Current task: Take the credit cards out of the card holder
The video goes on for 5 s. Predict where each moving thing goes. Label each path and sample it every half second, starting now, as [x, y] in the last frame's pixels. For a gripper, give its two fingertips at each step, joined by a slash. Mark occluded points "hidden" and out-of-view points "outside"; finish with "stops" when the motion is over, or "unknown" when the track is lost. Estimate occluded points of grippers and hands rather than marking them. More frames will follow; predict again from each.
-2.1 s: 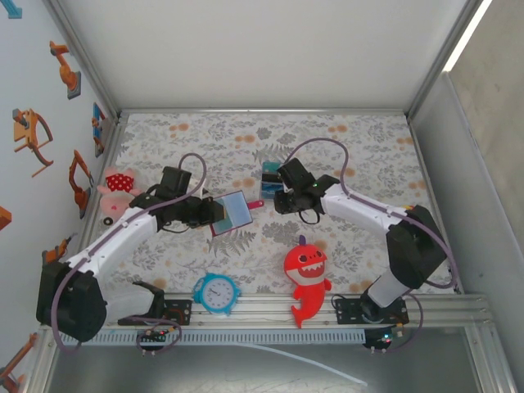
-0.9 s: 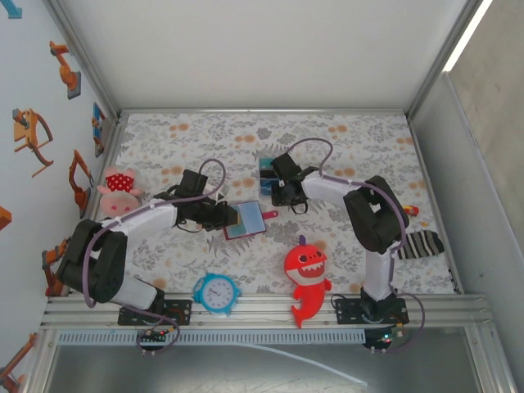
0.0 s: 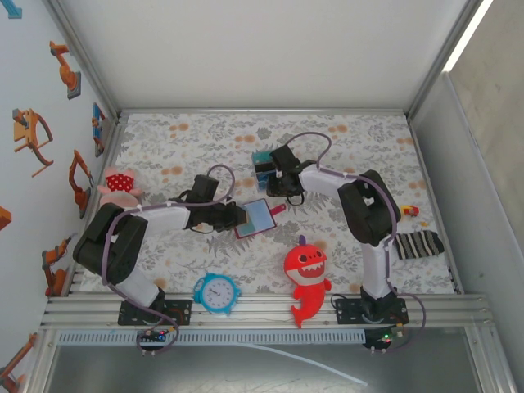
robot's left gripper: [246, 222]/[249, 221] [228, 222]/[240, 218] [216, 224]/[230, 221] [219, 229]/[230, 225] [222, 228]/[229, 226] [223, 226]/[228, 225] [224, 227]/[228, 225] [224, 224]/[228, 223] [221, 220]/[229, 218] [220, 219]/[235, 218] [223, 218]/[235, 217]
robot's right gripper: [269, 189]/[276, 189] [276, 191]/[283, 191] [265, 199]/[272, 199] [247, 216]/[252, 216] [242, 219]/[247, 220] [240, 222]/[243, 222] [244, 218]/[244, 218] [252, 216]/[252, 216] [253, 215]/[253, 215] [252, 215]/[254, 215] [247, 213]/[250, 214]

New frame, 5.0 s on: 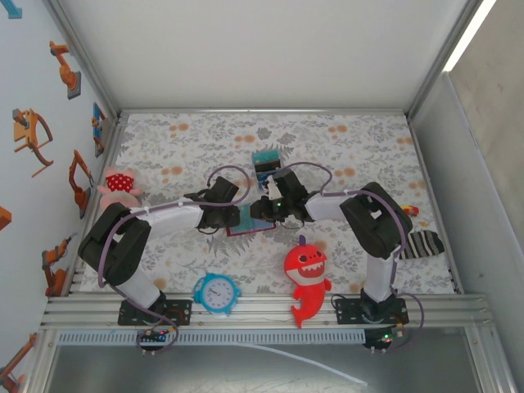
teal credit card: [247, 218] [247, 217] [251, 212] [260, 200] [267, 165] [264, 161] [261, 158] [262, 157] [263, 157] [263, 156] [267, 152]
robot's left gripper: [224, 218]/[235, 217] [224, 218]/[234, 217] [224, 217]/[233, 216] [218, 215]/[230, 215] [211, 204]/[233, 202] [202, 201]/[228, 197] [199, 200]/[225, 194] stops
robot's right gripper: [247, 213]/[250, 214] [244, 213]/[246, 214] [255, 209]/[255, 209] [261, 196]/[261, 196] [269, 165]/[269, 165] [270, 160]/[270, 160] [268, 153]/[268, 153] [264, 148]/[264, 148] [267, 151]/[267, 151] stops

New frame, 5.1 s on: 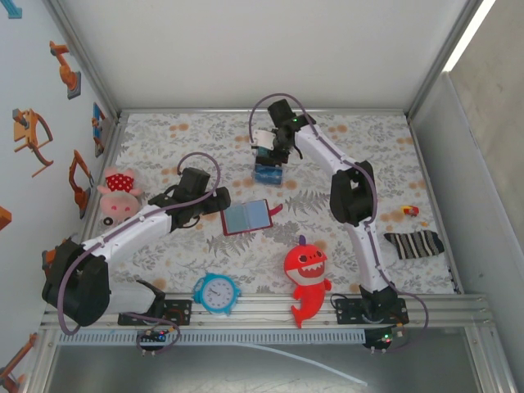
robot's left gripper: [197, 202]/[223, 195] [198, 203]/[224, 195] [195, 200]/[220, 192] [186, 207]/[212, 196] [175, 212]/[199, 198] [164, 223]/[187, 206] [161, 224]/[183, 206] [158, 225]/[179, 206] [157, 227]/[179, 208] [161, 220]/[184, 202] [175, 213]/[202, 201]
robot's right gripper: [271, 151]/[271, 151] [270, 150]/[271, 146] [270, 135]/[275, 129] [278, 170]/[284, 168] [254, 201]/[262, 199] [238, 213]/[248, 210] [224, 224]/[241, 216] [225, 225]/[239, 219] [229, 223]/[236, 219] [239, 217]/[245, 214] [256, 210]/[265, 208]

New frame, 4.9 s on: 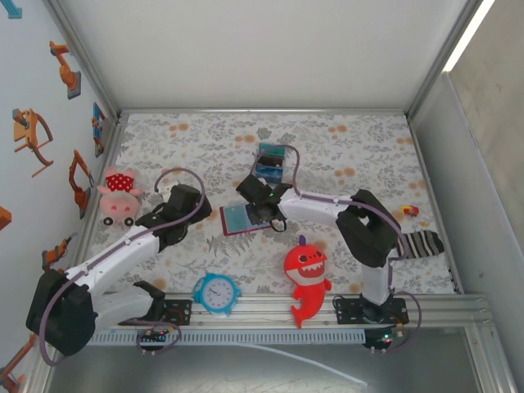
robot's left gripper: [174, 212]/[200, 200] [187, 217]/[214, 209] [194, 222]/[221, 216] [197, 222]/[223, 216] [199, 223]/[226, 217] [199, 224]/[226, 219] [199, 224]/[226, 219] [198, 224]/[225, 219] [198, 223]/[225, 218] [198, 222]/[225, 218] [200, 216]/[227, 213]
robot's right gripper: [252, 213]/[262, 210] [261, 202]/[268, 201] [249, 208]/[253, 208] [241, 213]/[245, 213] [240, 217]/[244, 217] [240, 219]/[243, 219] [239, 218]/[241, 219] [240, 217]/[241, 218] [242, 216]/[242, 216] [247, 216]/[247, 216] [248, 216]/[248, 216]

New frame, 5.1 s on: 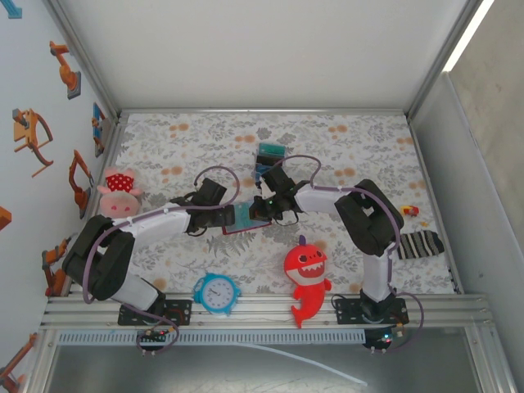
teal credit card: [242, 215] [243, 215] [243, 215] [244, 215] [244, 213] [245, 212] [245, 211] [246, 210] [250, 210] [254, 211] [256, 210]
robot's left gripper: [201, 216]/[228, 213] [206, 217]/[233, 215] [206, 217]/[233, 216] [206, 217]/[233, 215] [206, 216]/[233, 215] [206, 217]/[233, 215] [209, 216]/[232, 215] [219, 213]/[238, 212] [224, 213]/[243, 212] [226, 212]/[245, 211] [224, 208]/[244, 207]
robot's right gripper: [248, 216]/[248, 216] [249, 215]/[249, 215] [248, 215]/[249, 215] [245, 212]/[248, 213] [242, 210]/[245, 211] [242, 211]/[243, 211] [244, 211]/[244, 211] [246, 210]/[246, 210] [250, 210]/[250, 210] [254, 210]/[254, 210] [258, 209]/[258, 209]

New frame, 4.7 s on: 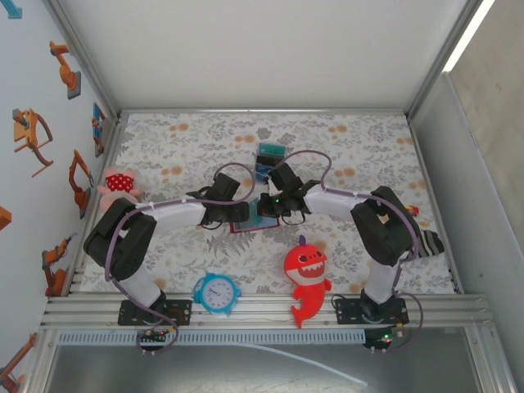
teal credit card: [255, 211] [257, 210] [259, 194] [265, 170] [269, 154] stops
robot's left gripper: [226, 211]/[245, 211] [223, 206]/[243, 206] [220, 208]/[242, 207] [219, 212]/[242, 211] [214, 212]/[239, 213] [212, 211]/[236, 212] [211, 211]/[236, 211] stops
robot's right gripper: [257, 210]/[257, 210] [258, 208]/[258, 208] [257, 197]/[257, 197] [264, 165]/[264, 165] [274, 152]/[274, 152] [274, 153]/[274, 153] [273, 152]/[273, 152] [273, 147]/[273, 147] [276, 145]/[276, 145] [274, 146]/[274, 146] [272, 149]/[275, 145]

